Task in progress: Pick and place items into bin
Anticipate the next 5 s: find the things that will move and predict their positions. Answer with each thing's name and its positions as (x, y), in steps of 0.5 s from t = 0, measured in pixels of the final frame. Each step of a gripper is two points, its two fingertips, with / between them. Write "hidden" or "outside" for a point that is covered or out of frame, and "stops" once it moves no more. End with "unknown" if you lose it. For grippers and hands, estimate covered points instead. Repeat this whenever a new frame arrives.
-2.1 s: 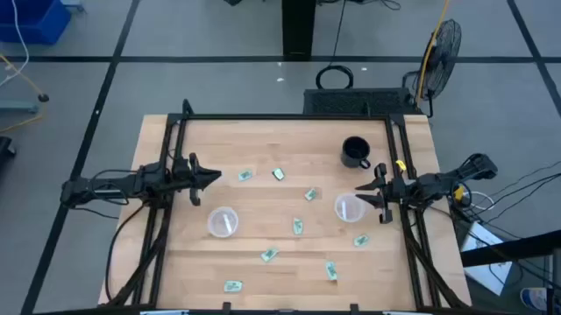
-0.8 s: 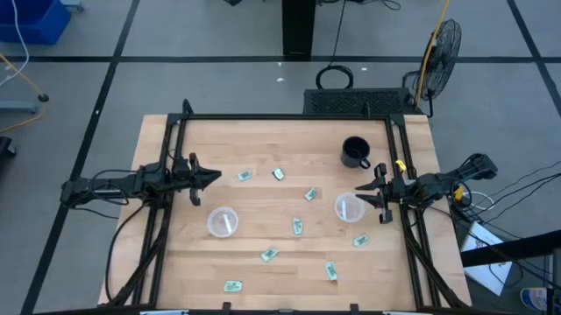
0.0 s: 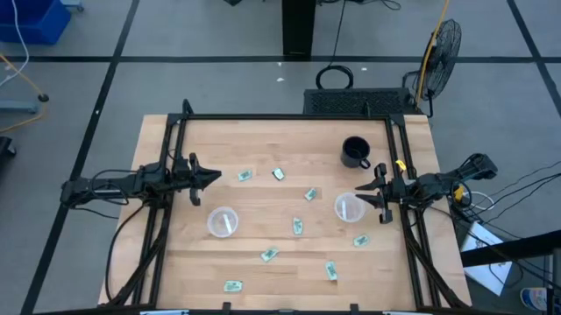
robot's left gripper: (221, 173)/(221, 175) (221, 173)/(221, 175) (221, 173)/(221, 175) (217, 163)/(218, 165) (213, 155)/(213, 157) (212, 147)/(213, 149) (230, 132)/(231, 133) (235, 134)/(236, 135) stops
robot's right gripper: (356, 195)/(356, 189) (356, 195)/(356, 189) (356, 195)/(356, 189) (356, 195)/(356, 189) (359, 184)/(359, 179) (354, 164)/(356, 159) (315, 178)/(317, 169) (309, 192)/(311, 184) (310, 193)/(312, 186) (311, 187)/(311, 187) (350, 199)/(350, 199)

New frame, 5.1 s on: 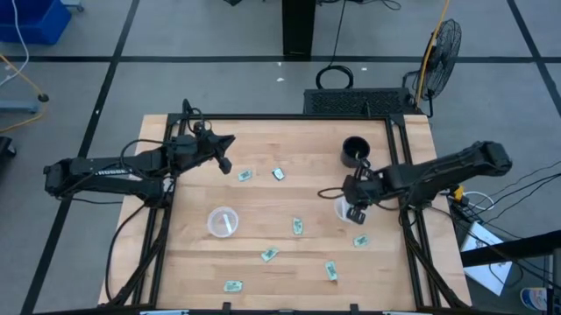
small green packet: (245, 175) (245, 175) (245, 175) (245, 175) (245, 175) hidden hidden hidden hidden (222, 224) (222, 224)
robot's left gripper: (234, 136)/(235, 138) (234, 136)/(235, 138) (233, 150)/(234, 152) (244, 161)/(247, 167) (244, 169)/(247, 173) (244, 168)/(244, 168) (236, 203)/(236, 203) (225, 219)/(225, 220) (226, 220)/(228, 225) (230, 186)/(232, 191) (234, 162)/(237, 167)
robot's right gripper: (350, 201)/(350, 201) (350, 204)/(351, 202) (340, 202)/(341, 198) (327, 181)/(329, 175) (326, 176)/(328, 170) (326, 176)/(328, 170) (326, 176)/(328, 170) (325, 176)/(327, 169) (320, 171)/(323, 164) (295, 167)/(297, 160) (280, 172)/(283, 166)

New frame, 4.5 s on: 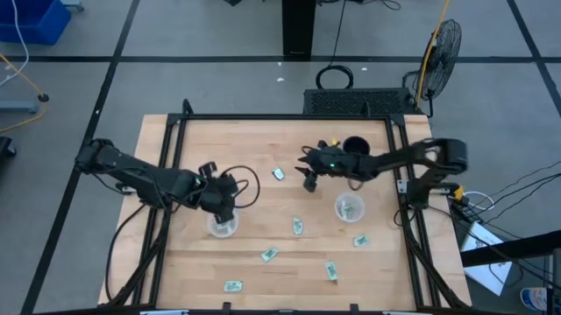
small green packet with dark edge: (278, 174) (278, 174) (280, 171) (295, 180) (335, 202) (347, 211) stops
small green packet: (298, 227) (298, 227) (298, 227) (298, 227) (298, 227) (298, 227) (298, 227) (298, 227) (298, 227) (298, 220) (297, 214)
robot's left gripper: (230, 186)/(232, 191) (234, 162)/(237, 167) (234, 161)/(237, 166) (234, 162)/(237, 167) (235, 161)/(238, 166) (235, 161)/(238, 166) (239, 167)/(242, 172) (276, 200)/(277, 205) (296, 220)/(296, 225) (296, 218)/(296, 221) (282, 197)/(282, 197)
robot's right gripper: (295, 167)/(297, 160) (280, 172)/(283, 166) (283, 170)/(283, 168) (292, 176)/(292, 176) (345, 193)/(345, 193) (350, 210)/(350, 210) (348, 211)/(349, 208) (344, 209)/(344, 205) (337, 195)/(337, 190) stops

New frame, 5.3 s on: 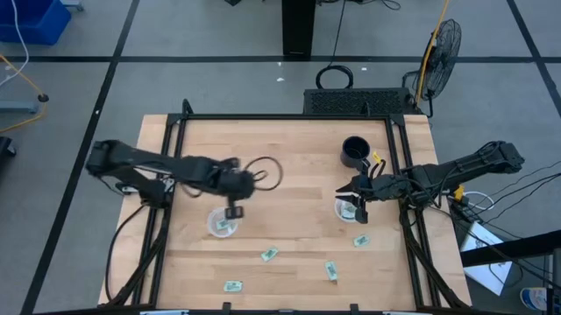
small green packet: (269, 254) (269, 254) (269, 254) (269, 254) (269, 254) (269, 254) (253, 239) (236, 225) (225, 218) stops
robot's left gripper: (244, 191)/(244, 191) (223, 219)/(223, 219) (226, 217)/(226, 218) (232, 222)/(232, 223) (258, 217)/(258, 219) (274, 242)/(272, 251) (274, 242)/(272, 248) (258, 223)/(257, 224) (227, 216)/(227, 216) (229, 213)/(229, 217) (240, 205)/(239, 210)
robot's right gripper: (336, 196)/(337, 191) (336, 195)/(336, 191) (333, 189)/(333, 184) (331, 182)/(332, 178) (326, 185)/(326, 181) (325, 185)/(325, 180) (325, 185)/(325, 180) (325, 185)/(325, 180) (325, 185)/(326, 181) (326, 186)/(326, 181) (339, 214)/(339, 210)

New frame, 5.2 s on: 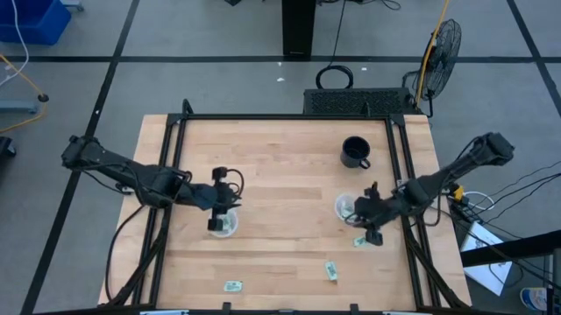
small green packet: (361, 240) (361, 240) (360, 242) (360, 242) (361, 242) (361, 242) (358, 219) (347, 205) (348, 207) stops
robot's left gripper: (242, 198)/(241, 204) (243, 188)/(243, 194) (243, 183)/(244, 188) (243, 182)/(244, 188) (243, 182)/(244, 188) (243, 182)/(244, 188) (244, 182)/(244, 188) (243, 182)/(244, 188) (244, 182)/(245, 188) (256, 220)/(255, 225) (244, 264)/(243, 269)
robot's right gripper: (355, 226)/(355, 222) (364, 237)/(365, 233) (363, 240)/(364, 233) (363, 244)/(364, 238) (366, 246)/(367, 240) (363, 245)/(363, 244) (361, 209)/(361, 209) (354, 204)/(354, 203) (344, 205)/(344, 200) (324, 199)/(324, 192) (318, 197)/(318, 191)

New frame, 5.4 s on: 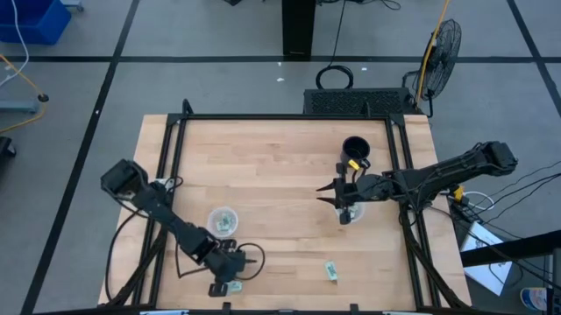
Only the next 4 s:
small green packet: (233, 286) (233, 286) (233, 286) (233, 286) (234, 285) (235, 285) (232, 252) (230, 227) hidden
robot's left gripper: (235, 275)/(234, 281) (226, 280)/(225, 285) (226, 276)/(224, 282) (229, 278)/(227, 283) (231, 276)/(230, 281) (234, 278)/(232, 283) (233, 241)/(233, 241) (227, 220)/(227, 220) (223, 216)/(223, 218)

